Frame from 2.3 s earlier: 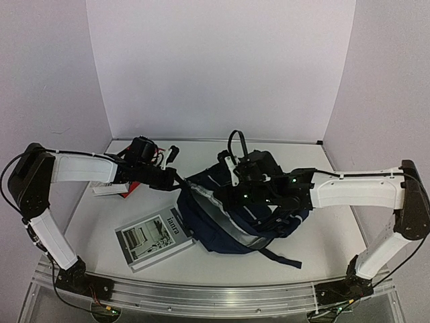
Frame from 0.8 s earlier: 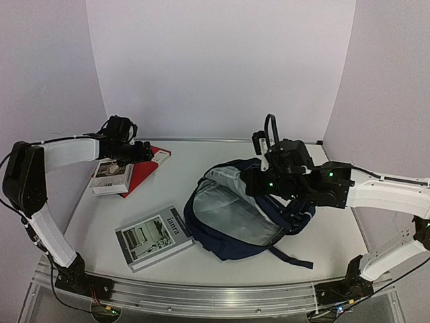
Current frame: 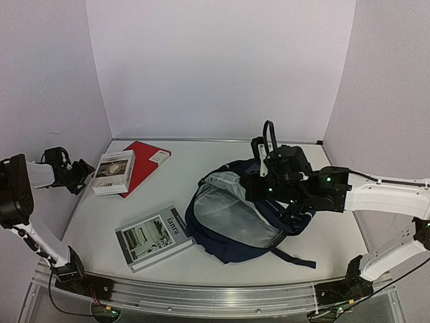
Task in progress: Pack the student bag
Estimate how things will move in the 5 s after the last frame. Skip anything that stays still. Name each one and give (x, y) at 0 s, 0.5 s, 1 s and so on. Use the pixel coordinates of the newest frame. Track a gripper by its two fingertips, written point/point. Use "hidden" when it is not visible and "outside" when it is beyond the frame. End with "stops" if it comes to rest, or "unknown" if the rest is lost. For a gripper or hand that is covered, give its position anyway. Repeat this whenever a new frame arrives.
white book with coffee photo: (113, 173) (113, 173) (113, 172) (114, 171) (115, 170) (124, 173) (140, 183) (151, 199) (159, 211) stops
left gripper: (95, 170)/(85, 186) (96, 174)/(87, 190) (97, 177)/(89, 190) (96, 177)/(91, 186) (96, 178)/(94, 183) (102, 174)/(101, 177) (115, 171)/(113, 176) (121, 191)/(117, 204) (126, 205)/(118, 224) (135, 190)/(129, 207) (144, 196)/(135, 208)

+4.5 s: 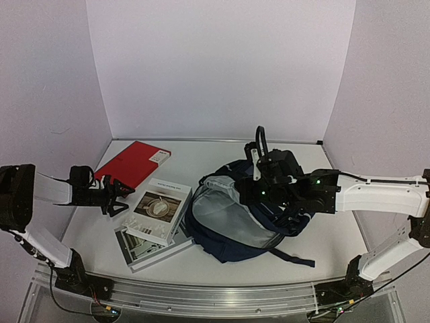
navy blue backpack: (247, 211) (247, 211) (247, 211) (247, 207) (250, 200) (251, 201) (250, 202) (251, 202) (250, 202) (246, 201) (238, 200)
white book with coffee photo: (159, 211) (159, 211) (160, 208) (164, 186) (194, 186) (218, 195) (231, 198) (237, 195) (242, 195) (245, 196) (239, 196)
grey ianra book: (155, 238) (155, 238) (155, 238) (155, 238) (155, 238) (155, 238) (154, 238) (154, 238) (150, 239) (146, 239) (144, 240)
left gripper: (135, 190)/(129, 207) (144, 196)/(135, 208) (150, 193)/(145, 198) (153, 170)/(150, 173) (178, 175)/(174, 182) (201, 187)/(196, 194) (215, 192)/(210, 198) (222, 189)/(217, 197) (229, 188)/(222, 198) (234, 189)/(224, 200) (226, 189)/(217, 199)
right gripper: (234, 184)/(236, 188) (234, 184)/(236, 188) (234, 183)/(235, 187) (236, 168)/(237, 172) (237, 152)/(238, 156) (234, 150)/(235, 154) (231, 151)/(232, 154) (228, 147)/(230, 151) (225, 145)/(226, 148) (221, 143)/(223, 146) (219, 140)/(220, 143)

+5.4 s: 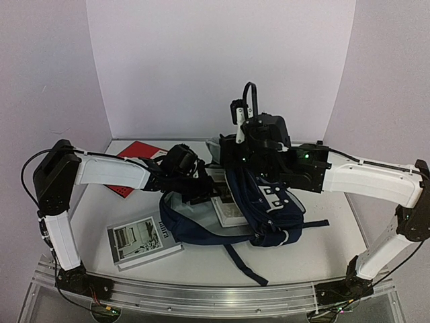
navy blue backpack: (238, 200) (247, 202) (252, 202) (252, 201) (237, 201) (218, 201) (220, 197) (230, 194) (244, 189) stops
white book with coffee photo: (239, 196) (254, 196) (265, 197) (266, 197) (251, 198) (232, 200) (234, 198) (243, 194) (259, 190) stops
grey ianra book: (144, 240) (144, 240) (144, 240) (144, 240) (139, 240) (132, 241) stops
left gripper: (222, 193)/(215, 199) (236, 192)/(230, 198) (244, 189)/(237, 197) (233, 185)/(230, 189) (192, 184)/(185, 193) (143, 184)/(130, 200) (144, 166)/(133, 182) (147, 169)/(135, 183) (162, 208)/(149, 218) (178, 223)/(169, 241) (175, 228)/(169, 248)
right gripper: (219, 140)/(220, 143) (217, 143)/(218, 147) (221, 141)/(222, 144) (233, 137)/(234, 141) (236, 136)/(238, 140) (237, 136)/(238, 139) (242, 133)/(243, 137) (248, 130)/(250, 133) (259, 125)/(261, 128) stops

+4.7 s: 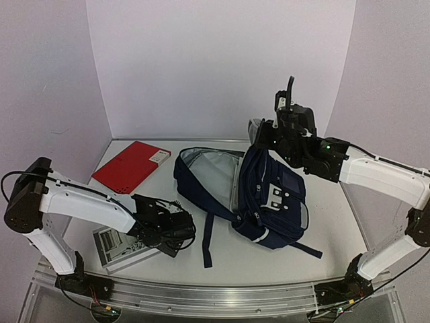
grey ianra book: (131, 242) (131, 242) (123, 241) (130, 234) (148, 213) (153, 199) (150, 206) (150, 213) stops
left gripper: (185, 224)/(173, 250) (166, 231)/(166, 246) (159, 230)/(159, 241) (165, 215)/(166, 224) (164, 186)/(167, 192) (156, 163)/(155, 167) (149, 166)/(146, 169) (152, 174)/(142, 182) (156, 178)/(139, 191) (159, 182)/(137, 193) (162, 191)/(139, 197)

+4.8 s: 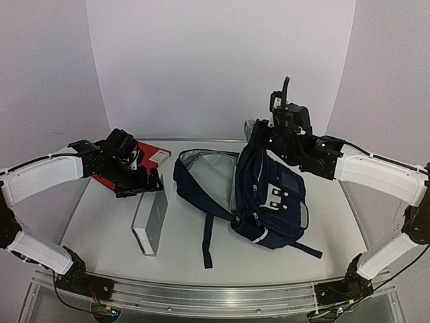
navy blue backpack: (245, 190) (245, 190) (245, 191) (246, 193) (245, 193) (245, 193) (245, 193) (247, 193) (250, 192) (257, 192) (260, 188)
white book with coffee photo: (260, 190) (260, 190) (260, 191) (260, 192) (259, 194) (259, 194) (259, 194) (260, 194) (264, 195) (271, 196) (271, 193)
grey ianra book: (150, 213) (149, 213) (149, 196) (162, 175) (207, 165) (221, 175) (240, 181) (248, 184) (254, 187) (266, 189) (268, 185)
left gripper: (163, 188)/(138, 195) (160, 198)/(139, 202) (156, 182)/(140, 184) (163, 158)/(153, 160) (204, 145)/(195, 148) (218, 157)/(208, 161) (235, 164)/(225, 169) (241, 167)/(226, 173) (241, 173)/(225, 179) (251, 181)/(240, 186) (251, 176)/(244, 182)
right gripper: (253, 126)/(255, 129) (253, 126)/(255, 129) (251, 125)/(253, 129) (249, 125)/(250, 128) (247, 125)/(249, 129) (248, 124)/(249, 127) (248, 123)/(250, 127) (251, 123)/(253, 126) (251, 125)/(252, 128) (247, 128)/(248, 132) (240, 123)/(241, 127)

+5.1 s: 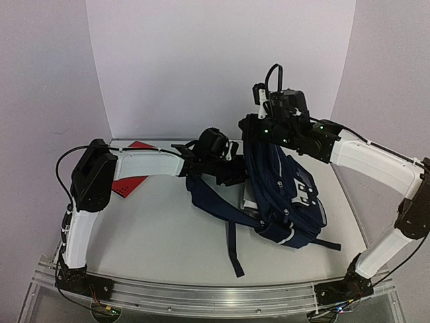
navy blue backpack: (260, 188) (256, 185) (262, 188) (250, 186) (249, 186) (235, 162) (219, 145) (220, 143) (227, 145) (235, 147) (239, 149)
white book with coffee photo: (271, 192) (268, 191) (273, 194) (260, 192) (259, 192) hidden hidden (213, 168) (221, 170) (229, 173) (233, 175)
grey ianra book: (267, 184) (266, 183) (270, 186) (256, 183) (255, 182) (238, 162) (221, 151) (220, 169) (228, 172) (236, 175) (240, 176)
left gripper: (251, 175)/(245, 181) (250, 176)/(243, 183) (254, 181)/(247, 187) (226, 150)/(204, 162) (195, 168)/(173, 180) (193, 112)/(184, 119) (193, 80)/(191, 84) (197, 72)/(194, 75) (173, 106)/(163, 113) (149, 140)/(132, 150) (126, 175)/(113, 192)
right gripper: (239, 122)/(240, 126) (234, 120)/(235, 123) (238, 124)/(239, 127) (247, 118)/(249, 121) (248, 117)/(249, 120) (259, 98)/(260, 102) (265, 98)/(266, 101) (261, 87)/(262, 91) (271, 93)/(272, 96) (280, 98)/(281, 101) (286, 100)/(286, 104)

